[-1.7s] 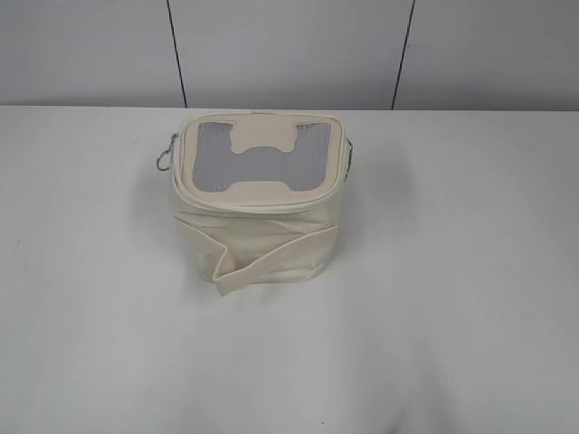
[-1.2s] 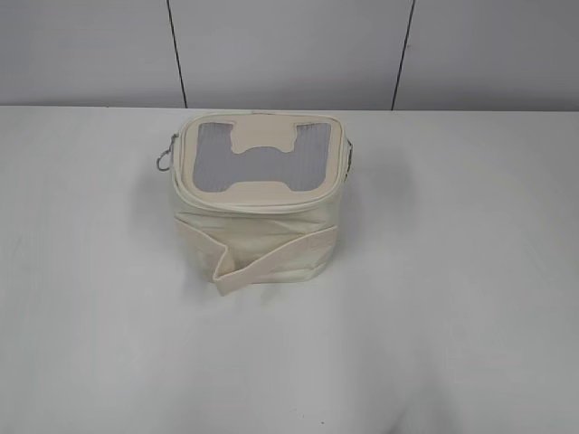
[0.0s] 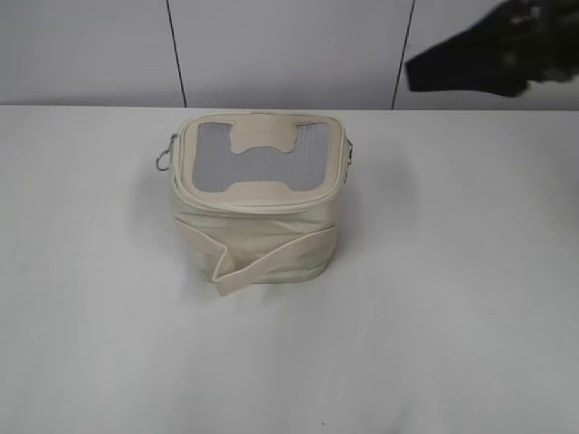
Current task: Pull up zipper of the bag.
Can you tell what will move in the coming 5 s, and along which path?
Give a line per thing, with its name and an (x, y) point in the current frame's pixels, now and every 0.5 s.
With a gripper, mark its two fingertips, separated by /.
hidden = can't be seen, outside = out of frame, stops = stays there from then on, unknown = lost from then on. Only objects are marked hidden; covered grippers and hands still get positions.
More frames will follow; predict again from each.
cream zippered bag: (258, 197) (258, 197) (258, 197) (258, 197) (258, 197) (258, 197) (258, 197) (258, 197) (258, 197) (255, 199) (247, 203)
metal ring zipper pull: (166, 156) (164, 151) (162, 147) (160, 142) (168, 138) (173, 135) (174, 135) (175, 132) (178, 130) (167, 138) (142, 151)
metal ring zipper pull: (349, 158) (349, 158) (349, 158) (349, 158) (349, 158) (349, 160) (349, 164) (350, 166) (350, 166) (345, 164) (336, 162)
robot's left gripper: outside outside outside outside/(14, 150) (115, 104)/(132, 136) (163, 130)/(173, 163) (167, 130)/(179, 162) (168, 125)/(182, 153) (179, 133)/(185, 142) (163, 148)/(163, 148) (124, 164)/(124, 164)
robot's right gripper: (399, 77)/(416, 67) (231, 74)/(241, 66) (205, 122)/(216, 115) (217, 136)/(219, 135) (215, 135)/(217, 134) (214, 135)/(216, 133) (215, 135)/(217, 134) (215, 135)/(217, 134) (215, 135)/(217, 134) (216, 135)/(217, 134) (204, 138)/(206, 137)

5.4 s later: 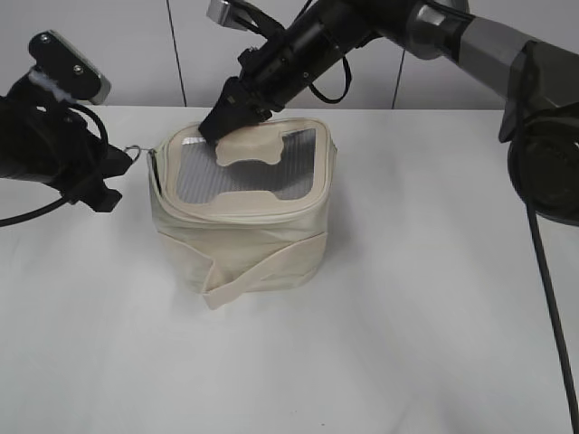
cream zippered bag: (242, 205) (241, 206) (232, 208) (222, 210) (223, 209) (224, 209) (258, 201) stops
metal ring zipper pull: (136, 152) (134, 166) (122, 161) (120, 140) (143, 136) (146, 136) (166, 152) (158, 153) stops
metal ring zipper pull: (333, 165) (333, 168) (322, 170) (316, 186) (319, 190) (320, 187) (344, 160) (342, 161) stops
robot's left gripper: (124, 166)/(124, 166) (125, 190)/(125, 190) (99, 184)/(99, 184) (99, 138)/(99, 139) (94, 155)/(119, 180) (112, 154)/(133, 180) (156, 167)/(173, 195) (125, 151)/(141, 182) (128, 143)/(143, 174) (115, 166)/(131, 186) (90, 123)/(102, 137)
robot's right gripper: (203, 139)/(205, 138) (201, 139)/(203, 138) (197, 139)/(200, 139) (200, 132)/(202, 131) (203, 133)/(205, 132) (201, 130)/(203, 130) (213, 131)/(215, 131) stops

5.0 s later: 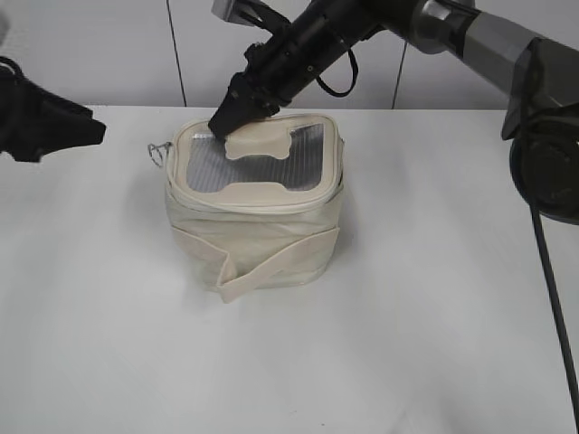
metal ring zipper pull: (158, 153) (158, 153) (157, 151) (155, 147) (150, 151) (165, 188) (237, 223) (266, 232) (258, 236) (252, 238) (249, 241)
robot's left gripper: (90, 123)/(102, 137) (138, 142)/(148, 171) (153, 135)/(159, 165) (160, 157)/(160, 159) (140, 153)/(140, 153) (145, 211)/(145, 211) (232, 247)/(232, 247) (278, 255)/(278, 256) (193, 193)/(208, 218) (184, 45)/(196, 53) (290, 82)/(299, 96)
robot's right gripper: (215, 131)/(216, 131) (215, 131)/(216, 131) (215, 131)/(216, 131) (215, 131)/(216, 131) (215, 131)/(217, 131) (210, 132)/(212, 132) (211, 132)/(213, 132) (212, 132)/(215, 131) (285, 52)/(296, 54) (369, 99)/(376, 101) (374, 162)/(391, 160)

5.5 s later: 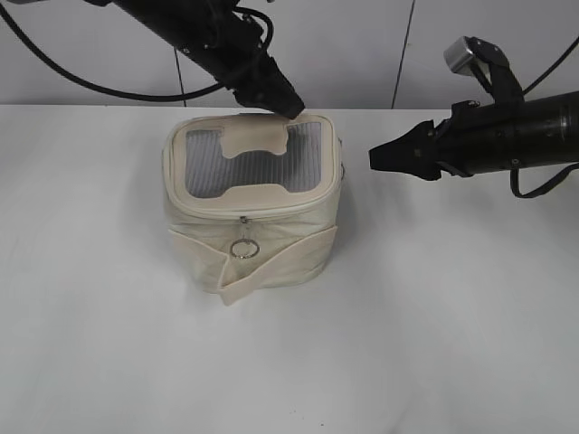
metal ring zipper pull: (245, 243) (248, 242) (251, 242) (252, 241) (252, 241) (252, 241) (251, 239) (251, 237) (255, 235) stops
robot's left gripper: (293, 101)/(302, 116) (296, 124)/(297, 125) stops
robot's right gripper: (371, 160)/(389, 156) (369, 160)/(386, 155) (346, 177)/(364, 165) (339, 193)/(356, 183) (330, 171)/(343, 165) (340, 193)/(341, 193) (336, 188)/(354, 181) (314, 171)/(327, 165) (343, 190)/(352, 186) (352, 212)/(352, 211) (336, 188)/(357, 181)

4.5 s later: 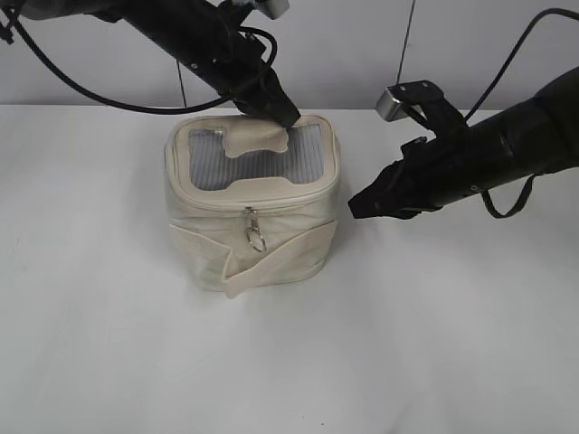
cream zippered bag: (252, 200) (252, 200) (248, 197) (244, 193) (247, 193) (248, 193) (245, 187) (253, 187) (259, 188) stops
metal ring zipper pull: (255, 233) (255, 233) (252, 229) (247, 225) (248, 229) (245, 227) (221, 212) (246, 213) (253, 210) (237, 211) (230, 213)
metal ring zipper pull: (338, 165) (343, 167) (334, 163) (332, 163) (337, 177) (303, 209) (255, 212) (280, 208) (271, 207) (249, 215) (248, 221)
robot's left gripper: (294, 121)/(295, 122) (294, 121)/(295, 122) (289, 118)/(290, 119) (289, 117)/(290, 118) (292, 119)/(293, 120) (293, 117)/(295, 118) (304, 118)/(305, 119) (304, 112)/(305, 112) (305, 108)/(307, 108) (306, 105)/(309, 105) (268, 64)/(286, 61)
robot's right gripper: (352, 211)/(352, 211) (335, 188)/(356, 181) (312, 171)/(328, 165) (319, 175)/(320, 174) (350, 201)/(350, 201) (323, 248)/(323, 248) (238, 239)/(239, 239) (277, 257)/(278, 257) (285, 242)/(285, 242) (242, 248)/(246, 246) (361, 228)/(395, 219)

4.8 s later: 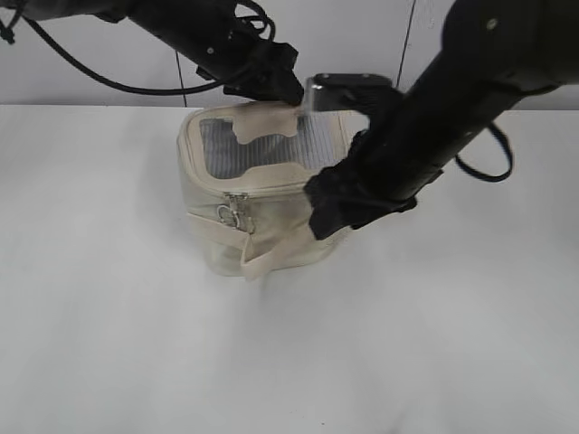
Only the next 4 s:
robot's left gripper: (283, 99)/(303, 97) (201, 32)/(221, 29) outside stops
robot's right gripper: (314, 235)/(345, 226) (459, 271)/(496, 256) outside stops

